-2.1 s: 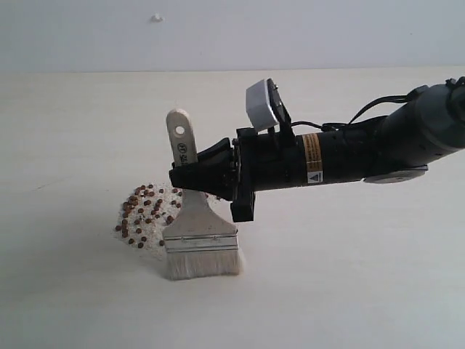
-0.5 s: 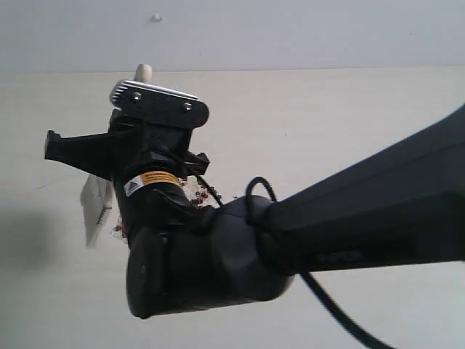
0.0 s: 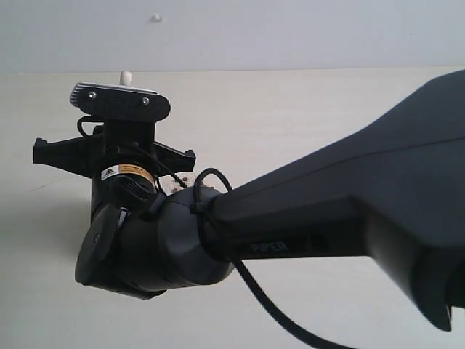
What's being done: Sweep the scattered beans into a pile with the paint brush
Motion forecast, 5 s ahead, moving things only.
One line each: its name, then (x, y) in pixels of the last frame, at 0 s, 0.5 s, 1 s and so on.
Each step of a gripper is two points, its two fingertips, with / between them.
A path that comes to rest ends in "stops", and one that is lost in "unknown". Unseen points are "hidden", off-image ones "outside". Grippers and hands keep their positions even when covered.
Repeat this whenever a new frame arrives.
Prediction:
white paint brush: (109, 182) (108, 183) (109, 188) (154, 178) (163, 167) (172, 156) (162, 145) (128, 152) (108, 193) (136, 209) (154, 183)
brown beans with white grains: (164, 217) (164, 217) (164, 217) (186, 216) (189, 216) (193, 215) (195, 215) (195, 215) (195, 215) (195, 215) (201, 214)
robot's right gripper: (114, 123)/(123, 124) (111, 125)/(121, 126) (119, 136)/(128, 137) (158, 125)/(167, 124) (116, 102)/(126, 102) (149, 114)/(158, 116) (179, 102)/(187, 103) (104, 80)/(114, 77) (95, 142)/(106, 140) (125, 160)/(135, 158) (118, 140)/(127, 135)

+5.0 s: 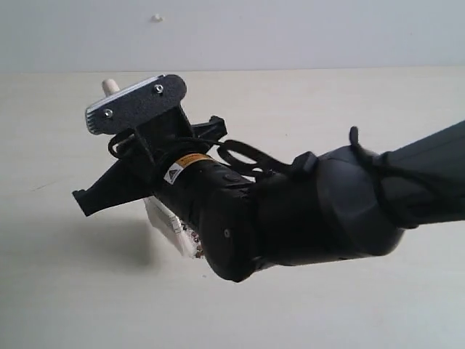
white paint brush: (154, 183) (166, 205) (178, 205) (190, 190) (202, 176) (203, 151) (199, 119) (268, 128) (266, 164) (240, 185) (212, 172)
brown beans with white grains: (201, 214) (201, 214) (200, 211) (200, 207) (200, 202) (200, 201) (200, 201) (200, 201) (200, 201) (200, 201) (194, 201)
robot's right gripper: (118, 140)/(127, 135) (106, 157)/(110, 148) (171, 206)/(173, 200) (158, 178)/(160, 172) (172, 145)/(175, 141) (186, 135)/(189, 131) (179, 76)/(182, 74) (256, 81)/(263, 78) (248, 105)/(257, 103) (234, 129)/(242, 127) (202, 121)/(210, 120)

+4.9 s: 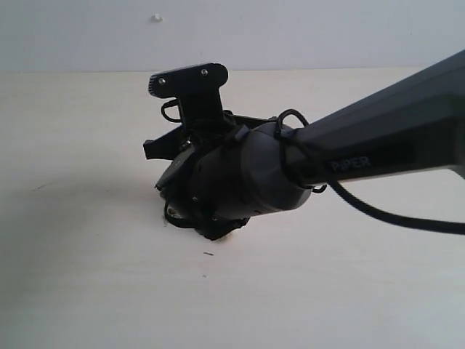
white paint brush: (214, 174) (203, 160) (208, 119) (184, 77) (183, 106) (184, 138) (188, 141) (186, 119) (206, 97) (237, 75) (274, 132)
robot's right gripper: (206, 123)/(214, 122) (200, 106)/(208, 104) (168, 79)/(174, 74) (135, 26)/(138, 18) (160, 88)/(161, 81) (164, 130)/(164, 123) (164, 129)/(164, 124) (159, 107)/(160, 101) (172, 65)/(176, 61) (208, 23)/(214, 24) (275, 61)/(282, 62)

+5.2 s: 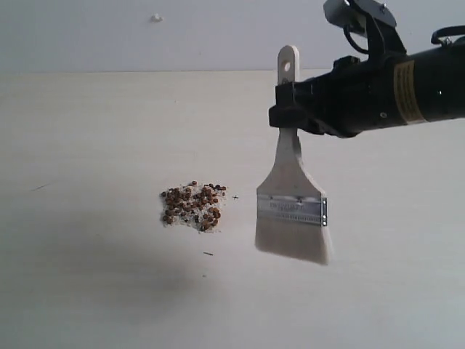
white paint brush: (291, 176) (311, 214) (305, 220) (293, 238) (287, 253) (286, 257) (288, 257) (290, 261) stops
robot's right gripper: (268, 116)/(275, 117) (289, 166)/(296, 167) (275, 148)/(280, 151) (277, 196)/(282, 199) (266, 202)/(270, 206) (267, 204)/(271, 208) (266, 203)/(274, 210) (288, 172)/(303, 178) (387, 89)/(387, 89) outside outside

